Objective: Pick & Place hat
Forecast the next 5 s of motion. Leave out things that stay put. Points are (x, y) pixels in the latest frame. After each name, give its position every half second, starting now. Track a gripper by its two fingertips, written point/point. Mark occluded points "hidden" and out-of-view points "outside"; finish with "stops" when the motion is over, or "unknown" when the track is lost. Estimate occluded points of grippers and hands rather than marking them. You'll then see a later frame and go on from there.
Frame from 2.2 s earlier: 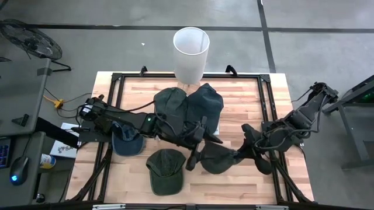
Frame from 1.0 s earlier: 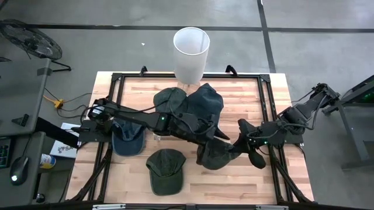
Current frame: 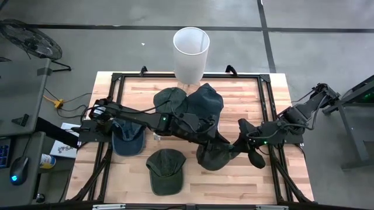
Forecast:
dark green cap: (215, 155) (215, 155) (215, 156) (210, 155) (199, 157) (190, 162) (189, 159) (189, 159) (189, 159) (188, 158) (187, 156)
robot's left gripper: (229, 144)/(229, 150) (229, 148)/(229, 149) (230, 144)/(229, 153) (227, 143)/(226, 153) (208, 143)/(206, 153) (197, 150)/(194, 159) (197, 151)/(194, 157) (197, 152)/(195, 157) (197, 152)/(195, 157) (196, 154)/(195, 154) (193, 153)/(193, 154)
robot's right gripper: (228, 151)/(228, 151) (228, 150)/(228, 150) (228, 151)/(228, 151) (222, 153)/(222, 153) (208, 157)/(208, 157) (195, 158)/(195, 158) (194, 156)/(194, 156) (195, 156)/(195, 156) (194, 156)/(194, 156) (194, 156)/(194, 156) (198, 156)/(197, 152)

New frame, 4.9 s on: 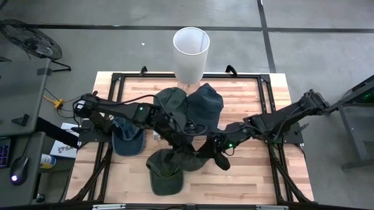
dark green cap: (188, 157) (181, 148) (172, 134) (164, 118) (165, 115) (167, 114) (168, 113) (169, 111) (170, 112) (169, 110) (169, 109)
robot's left gripper: (194, 154)/(194, 155) (186, 145)/(185, 146) (165, 119)/(165, 120) (160, 107)/(160, 108) (159, 100)/(159, 100) (163, 101)/(163, 101) (167, 101)/(167, 102) (168, 95)/(168, 96) (174, 95)/(174, 96) (171, 86)/(171, 88) (170, 85)/(171, 88)
robot's right gripper: (197, 156)/(196, 154) (207, 149)/(206, 142) (211, 140)/(210, 134) (211, 137)/(210, 131) (210, 136)/(210, 130) (210, 135)/(210, 128) (210, 134)/(210, 127) (210, 133)/(210, 127) (210, 132)/(210, 126) stops

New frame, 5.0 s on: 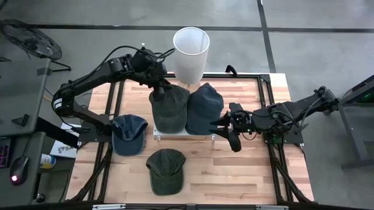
robot's left gripper: (170, 85)/(171, 88) (170, 82)/(172, 90) (166, 75)/(168, 82) (159, 97)/(162, 105) (149, 125)/(155, 133) (150, 158)/(158, 163) (133, 169)/(142, 173) (137, 174)/(145, 177) (146, 176)/(153, 178) (150, 181)/(157, 184) (153, 184)/(155, 185)
robot's right gripper: (209, 130)/(210, 124) (209, 131)/(210, 124) (209, 131)/(210, 124) (210, 133)/(210, 126) (210, 133)/(210, 127) (211, 134)/(211, 128) (212, 135)/(213, 129) (214, 134)/(216, 129) (213, 131)/(216, 128) stops

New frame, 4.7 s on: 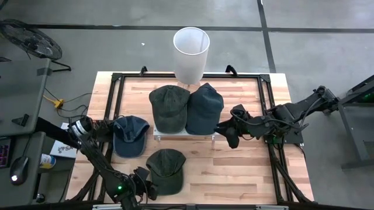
dark green cap: (166, 172) (172, 174) (179, 181) (187, 184) (196, 188) (205, 190) (215, 191) (221, 184) (221, 184) (226, 186) (232, 177)
robot's left gripper: (152, 183)/(157, 186) (155, 184)/(155, 184) (157, 183)/(157, 184) (157, 193)/(157, 194) (178, 182)/(178, 183) (179, 196)/(179, 196) (191, 196)/(191, 196) (197, 188)/(197, 188) (197, 187)/(197, 187) (199, 185)/(198, 187) (198, 182)/(198, 183)
robot's right gripper: (214, 130)/(216, 126) (214, 129)/(217, 126) (215, 139)/(217, 134) (219, 156)/(215, 148) (228, 166)/(224, 156) (246, 174)/(240, 166) (249, 179)/(243, 171) (253, 183)/(247, 175) (248, 180)/(246, 178) (247, 178)/(246, 177) (261, 180)/(260, 179)

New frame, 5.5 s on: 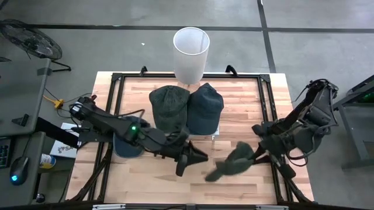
dark green cap: (233, 162) (235, 169) (226, 163) (216, 166) (215, 160) (214, 161) (214, 162) (213, 163) (208, 164) (200, 164) (192, 164)
robot's left gripper: (207, 157)/(208, 160) (208, 144)/(208, 148) (212, 147)/(213, 153) (216, 145)/(215, 158) (219, 149)/(218, 161) (221, 154)/(219, 165) (223, 153)/(221, 164) (222, 157)/(221, 162) (215, 158)/(213, 163) (202, 158)/(200, 164) (190, 155)/(186, 167)
robot's right gripper: (249, 165)/(249, 164) (247, 167)/(246, 166) (236, 165)/(236, 165) (226, 164)/(226, 164) (223, 161)/(223, 161) (223, 161)/(223, 161) (223, 161)/(223, 160) (220, 162)/(220, 161) (211, 165)/(211, 164) (197, 165)/(197, 165) (191, 164)/(190, 163)

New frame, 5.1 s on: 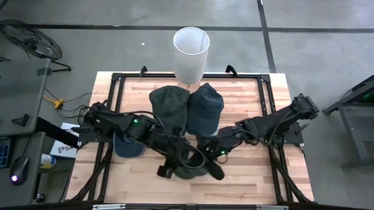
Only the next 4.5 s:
dark green cap: (191, 164) (183, 166) (181, 164) (181, 164) (181, 164) (177, 152) (173, 139) (169, 127) (166, 118) (169, 120)
robot's left gripper: (187, 153)/(183, 165) (179, 153)/(175, 166) (184, 155)/(180, 168) (183, 160)/(181, 165) (181, 164)/(181, 164) (180, 165)/(180, 165) (172, 150)/(172, 150) (159, 119)/(159, 119) (155, 109)/(155, 109) (153, 108)/(153, 108)
robot's right gripper: (188, 165)/(188, 164) (182, 169)/(182, 168) (182, 169)/(182, 168) (183, 169)/(183, 168) (183, 168)/(182, 167) (189, 166)/(188, 159) (203, 153)/(203, 146) (204, 149)/(204, 142) stops

